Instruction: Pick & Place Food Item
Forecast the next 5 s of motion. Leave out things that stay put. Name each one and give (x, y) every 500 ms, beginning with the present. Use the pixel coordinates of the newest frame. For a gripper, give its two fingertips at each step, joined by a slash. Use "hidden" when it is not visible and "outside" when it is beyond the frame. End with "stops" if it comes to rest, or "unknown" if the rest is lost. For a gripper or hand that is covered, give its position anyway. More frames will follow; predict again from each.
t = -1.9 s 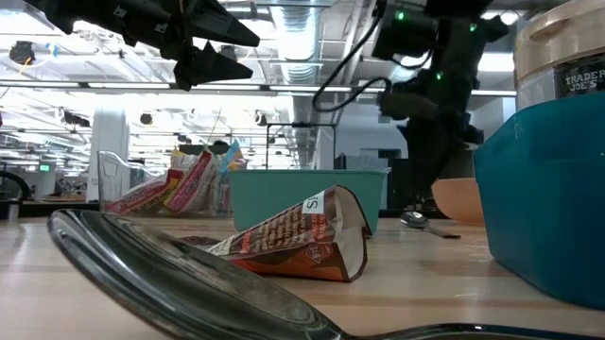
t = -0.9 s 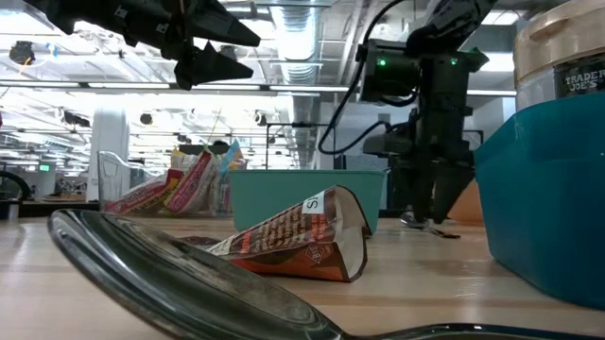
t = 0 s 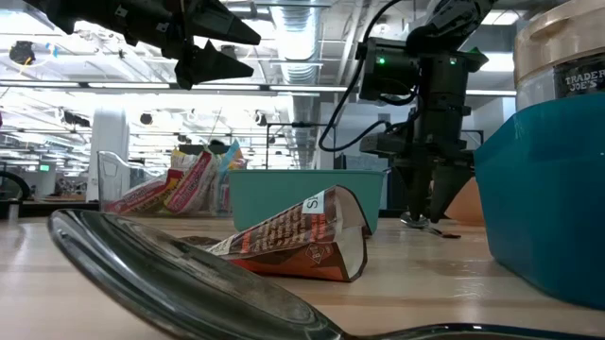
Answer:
metal spoon: (428, 225) (428, 225) (428, 225) (428, 225) (428, 225) (431, 226) (432, 226) (434, 226) (436, 226) (437, 226) (438, 210)
robot's right gripper: (417, 221)/(433, 223) (419, 221)/(432, 222) (421, 225)/(434, 227) (419, 224)/(432, 226) (421, 231)/(434, 231) (425, 231)/(438, 231) (429, 233)/(441, 233) (435, 234)/(440, 234) (436, 233)/(438, 233) (436, 234)/(438, 234) (437, 215)/(437, 215)

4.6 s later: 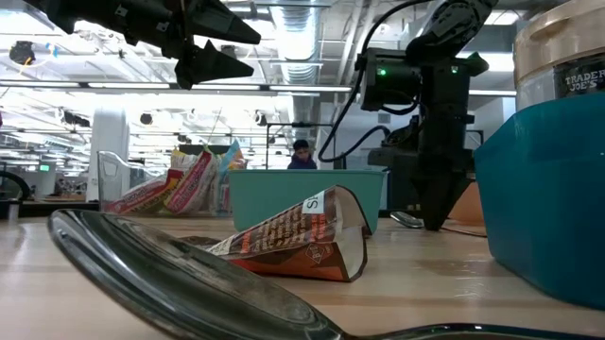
metal spoon: (437, 226) (438, 206) (443, 196) (448, 196) (446, 183) (424, 135) (386, 111) (355, 127) (331, 138) (328, 154) (330, 164)
robot's left gripper: (253, 71)/(260, 41) (253, 71)/(260, 41) (253, 71)/(260, 41) (253, 71)/(260, 41) (253, 71)/(260, 41) (253, 71)/(260, 41) (253, 70)/(259, 43) (253, 69)/(258, 44) (254, 64)/(250, 38) (249, 59)/(240, 34) (249, 57)/(239, 31)
robot's right gripper: (436, 234)/(437, 234) (435, 208)/(436, 208) (440, 200)/(440, 200) (448, 200)/(448, 200) (444, 188)/(444, 188) (423, 142)/(423, 142) (359, 91)/(359, 91) (335, 116)/(335, 116) (318, 136)/(318, 136) (318, 149)/(318, 149) (322, 171)/(322, 171)

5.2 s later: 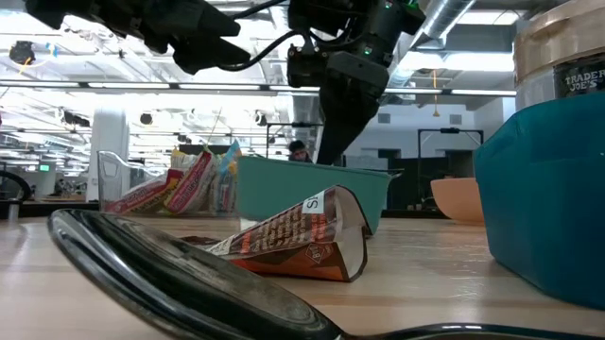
metal spoon: (331, 167) (326, 167) (329, 187) stops
robot's left gripper: (249, 57)/(239, 32) (245, 68)/(234, 46) (239, 80)/(227, 62) (239, 80)/(227, 62) (240, 78)/(228, 59) (241, 76)/(229, 57) (248, 60)/(238, 36) (247, 61)/(240, 29) (246, 64)/(241, 29) (250, 52)/(245, 14) (249, 54)/(250, 2)
robot's right gripper: (322, 171)/(322, 171) (322, 170)/(322, 171) (322, 170)/(322, 171) (339, 176)/(339, 177) (347, 132)/(347, 133) (367, 75)/(367, 75) (398, 69)/(398, 69) (427, 117)/(427, 117) (406, 107)/(406, 107) (422, 112)/(422, 112) (419, 120)/(419, 120)

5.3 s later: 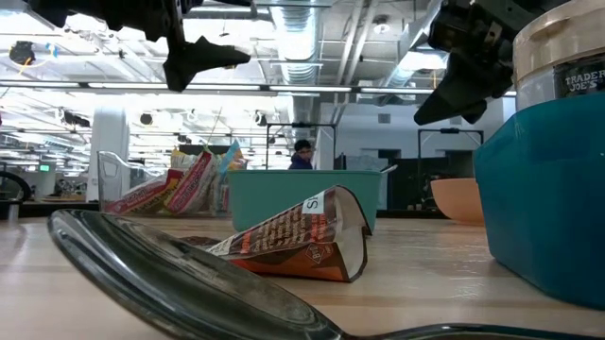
robot's left gripper: (249, 56)/(252, 3) (230, 37)/outside outside outside (212, 6)/outside (219, 3)/outside (128, 130)/(151, 53) (127, 171)/(158, 107) (129, 172)/(168, 106) (140, 158)/(160, 124) (129, 194)/(146, 171)

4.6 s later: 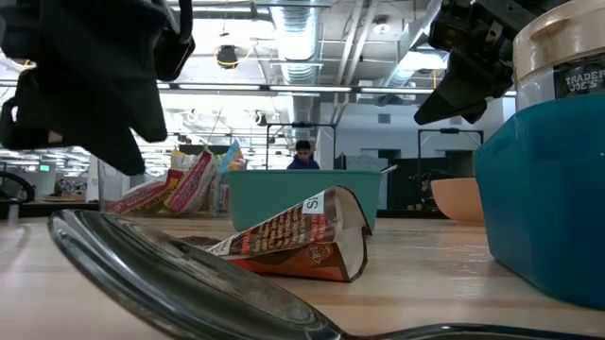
brown and orange snack pouch: (283, 238) (283, 238) (283, 238) (283, 238) (283, 238) (283, 238) (284, 239) (285, 239) (289, 240) (299, 237) (333, 219)
robot's left gripper: (138, 167)/(156, 138) (123, 195)/(141, 172) (110, 230)/(134, 206) (100, 231)/(124, 205) (97, 242)/(121, 217) (112, 256)/(138, 229) (134, 253)/(159, 227) (135, 253)/(158, 228) (155, 240)/(156, 239) (177, 227)/(177, 227) (223, 173)/(223, 173)

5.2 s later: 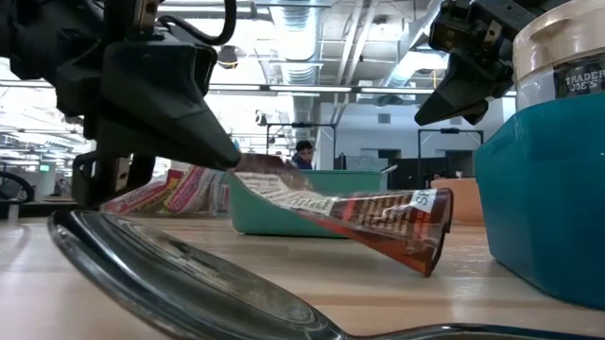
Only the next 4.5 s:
brown and orange snack pouch: (347, 211) (325, 165) (264, 160) (235, 160) (277, 160) (332, 142) (328, 124) (342, 109) (324, 106) (341, 102)
robot's left gripper: (232, 160)/(232, 160) (256, 84)/(256, 83) (259, 41)/(259, 41) (269, 49)/(269, 49) (282, 61)/(282, 61) (310, 14)/(310, 14) (314, 19)/(314, 19) (307, 13)/(307, 13) (308, 14)/(308, 14) outside
robot's right gripper: (418, 122)/(418, 122) (418, 122)/(418, 122) (418, 122)/(418, 122) (418, 122)/(418, 122) (418, 122)/(418, 122) (418, 110)/(418, 110) (419, 99)/(419, 99) (404, 81)/(403, 81) (384, 34)/(384, 34) (367, 62)/(367, 62)

